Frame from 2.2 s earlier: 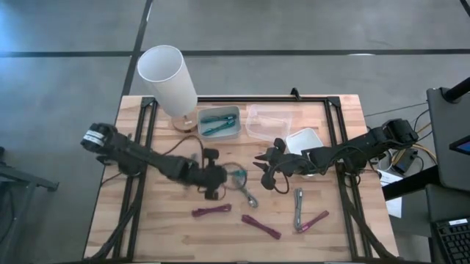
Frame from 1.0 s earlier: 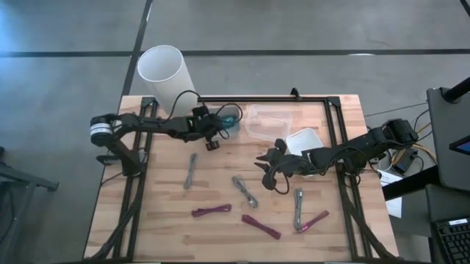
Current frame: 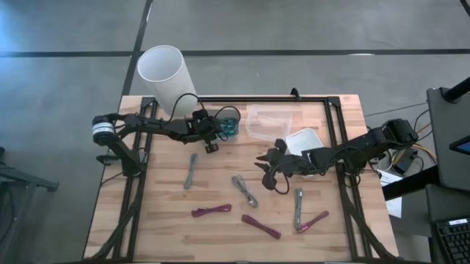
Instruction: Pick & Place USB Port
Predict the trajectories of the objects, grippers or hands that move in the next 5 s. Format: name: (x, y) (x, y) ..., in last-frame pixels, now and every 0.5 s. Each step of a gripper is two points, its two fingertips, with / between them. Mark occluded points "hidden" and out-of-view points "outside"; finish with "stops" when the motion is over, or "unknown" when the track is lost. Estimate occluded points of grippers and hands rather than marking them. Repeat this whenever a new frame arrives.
purple USB cable: (211, 210) (211, 210) (211, 210) (211, 210) (211, 210) (211, 210) (211, 210) (212, 210) (215, 202) (220, 190) (225, 180)
robot's left gripper: (214, 128)/(215, 131) (221, 125)/(223, 129) (227, 131)/(228, 135) (222, 139)/(223, 144) (221, 168)/(221, 173) (220, 200)/(219, 205) (214, 209)/(213, 213) (214, 207)/(213, 214) (217, 202)/(217, 204) (223, 184)/(223, 185) (226, 180)/(226, 181)
robot's right gripper: (255, 163)/(256, 159) (255, 163)/(256, 159) (256, 164)/(258, 160) (255, 170)/(256, 167) (247, 175)/(249, 172) (242, 177)/(244, 174) (242, 177)/(243, 173) (242, 177)/(243, 173) (242, 177)/(243, 173) (240, 184)/(241, 176) (239, 186)/(239, 178)

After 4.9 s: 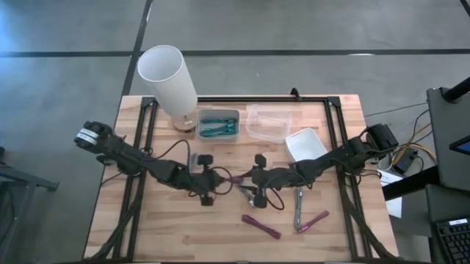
purple USB cable: (224, 180) (228, 180) (228, 180) (232, 178) (236, 175) (252, 153) (273, 133) (274, 128) (271, 127) (267, 127) (264, 128)
robot's left gripper: (224, 180)/(224, 180) (229, 180)/(229, 182) (228, 178)/(228, 180) (228, 178)/(228, 180) (227, 166)/(229, 172) (228, 162)/(229, 168) stops
robot's right gripper: (239, 186)/(239, 178) (239, 185)/(239, 177) (238, 182)/(239, 178) (239, 181)/(239, 180) (241, 177)/(242, 176) (257, 159)/(257, 159) (281, 134)/(281, 133) (277, 127)/(277, 126) (271, 130)/(272, 130) (267, 130)/(268, 127) (265, 133)/(268, 127)

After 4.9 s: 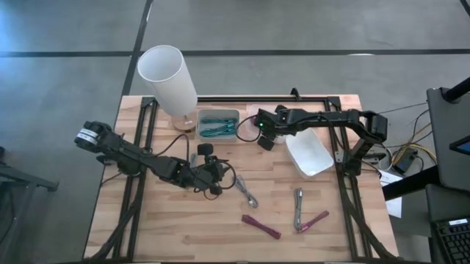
purple USB cable: (261, 227) (261, 227) (261, 227) (260, 227) (259, 227) hidden hidden hidden (272, 117) (271, 120) (270, 123)
robot's right gripper: (266, 131)/(269, 126) (257, 162)/(259, 155) (267, 208)/(269, 200) (264, 226)/(266, 219) (258, 230)/(260, 223) (260, 230)/(260, 230) (270, 201)/(270, 201) (267, 144)/(267, 144) (271, 115)/(271, 115) (270, 123)/(270, 123) (267, 123)/(267, 123)

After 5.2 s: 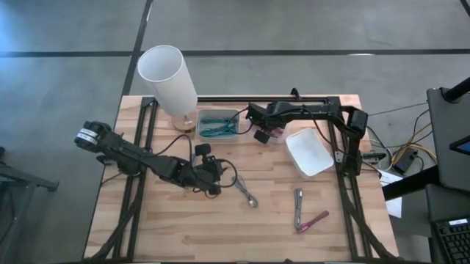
purple USB cable: (313, 221) (313, 221) (313, 221) (313, 221) (313, 221) (313, 221) (313, 221) (314, 220) (314, 218) (307, 212) (282, 169)
robot's right gripper: (267, 124)/(267, 122) (266, 128)/(268, 124) (270, 147)/(273, 141) (285, 169)/(288, 165) (303, 202)/(308, 200) (310, 223)/(312, 219) (311, 229)/(312, 225) (313, 225)/(313, 220) (312, 220)/(312, 217) (299, 223)/(299, 223) (270, 167)/(270, 167)

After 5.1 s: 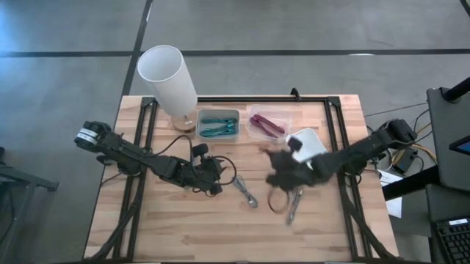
purple USB cable: (278, 161) (273, 142) (269, 123) (268, 125) stops
robot's right gripper: (268, 154)/(269, 153) (272, 118)/(272, 118) (266, 120)/(266, 120) (264, 126)/(266, 124) (258, 126)/(261, 121) (252, 136)/(256, 129) (259, 159)/(262, 152) (273, 187)/(278, 181) (289, 205)/(296, 201) (295, 201)/(302, 199) (293, 200)/(300, 198)

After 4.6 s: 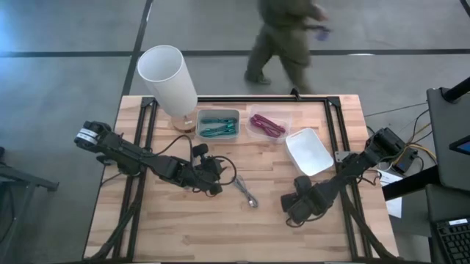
grey USB cable: hidden hidden hidden (289, 189) (293, 168) (300, 157) (306, 151) (307, 153) (307, 156) stops
robot's left gripper: (224, 160)/(226, 166) (225, 171)/(226, 177) (226, 175)/(227, 181) (227, 175)/(228, 181) stops
robot's right gripper: (295, 200)/(303, 198) (294, 199)/(300, 198) (292, 199)/(292, 199) (282, 186)/(283, 186) (287, 162)/(288, 162) (296, 144)/(297, 144) (309, 142)/(309, 142) (305, 147)/(305, 147) (304, 151)/(304, 151) (301, 152)/(304, 150) (288, 145)/(293, 142)

